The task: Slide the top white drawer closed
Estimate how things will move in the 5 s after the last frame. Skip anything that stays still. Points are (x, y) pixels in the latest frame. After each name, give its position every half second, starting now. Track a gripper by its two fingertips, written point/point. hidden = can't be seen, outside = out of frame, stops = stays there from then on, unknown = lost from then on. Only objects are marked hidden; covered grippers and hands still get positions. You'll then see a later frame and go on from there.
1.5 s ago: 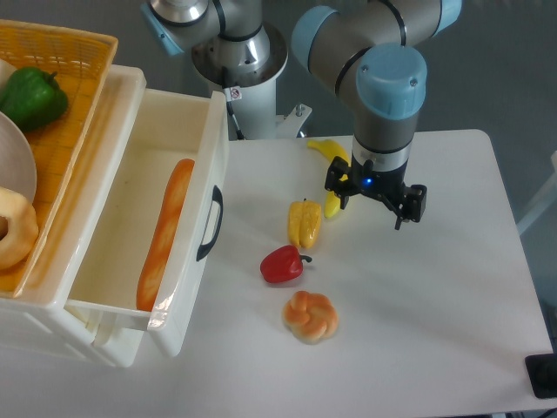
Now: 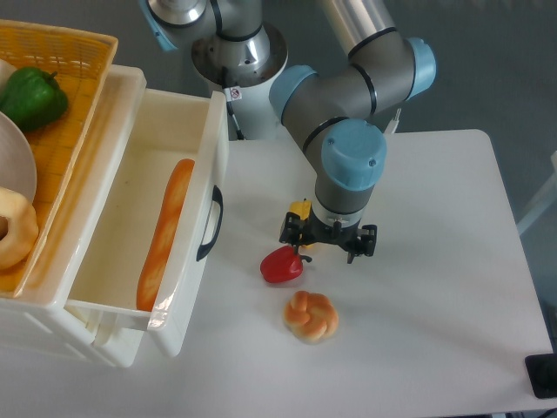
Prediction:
top white drawer with black handle: (153, 218) (153, 218) (153, 218) (153, 218) (153, 218) (153, 218) (152, 218) (148, 216) (138, 214) (127, 213) (116, 211)
long orange baguette: (164, 234) (164, 234) (164, 234) (164, 234) (164, 234) (164, 234) (164, 234) (159, 232) (149, 231) (138, 229) (125, 228)
gripper: (344, 259)/(294, 251) (317, 267)/(268, 257) (295, 271)/(247, 259) (291, 267)/(243, 255) (287, 266)/(239, 254) (284, 264)/(236, 252) (281, 263)/(233, 251) (275, 262)/(227, 249) (267, 259)/(219, 245) (255, 260)/(207, 244) (244, 260)/(196, 243)

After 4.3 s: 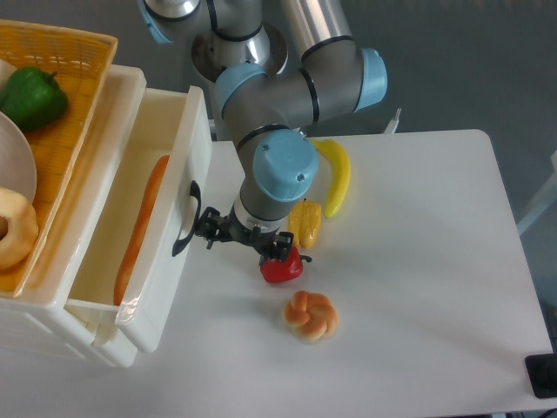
top white drawer with black handle: (131, 213) (119, 212) (109, 211) (102, 210) (96, 209) (92, 208) (91, 208) (91, 208) stops
long orange baguette: (142, 230) (129, 228) (118, 227) (112, 226) (107, 226) hidden hidden hidden hidden hidden hidden
gripper: (259, 259)/(210, 244) (247, 259)/(199, 243) (236, 260)/(188, 242) (227, 262)/(178, 242) (225, 261)/(177, 242) (221, 261)/(173, 241) (220, 262)/(172, 241) (221, 261)/(173, 240) (216, 260)/(167, 239) (212, 259)/(164, 238) (218, 260)/(169, 239)

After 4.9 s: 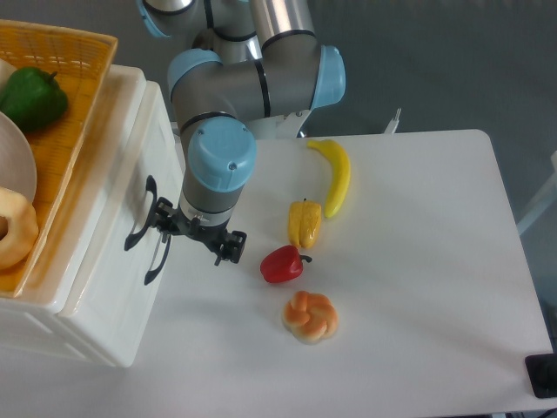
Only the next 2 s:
gripper: (215, 260)/(166, 239) (234, 261)/(184, 241) (297, 255)/(246, 237) (375, 239)/(328, 214) (449, 205)/(405, 178)

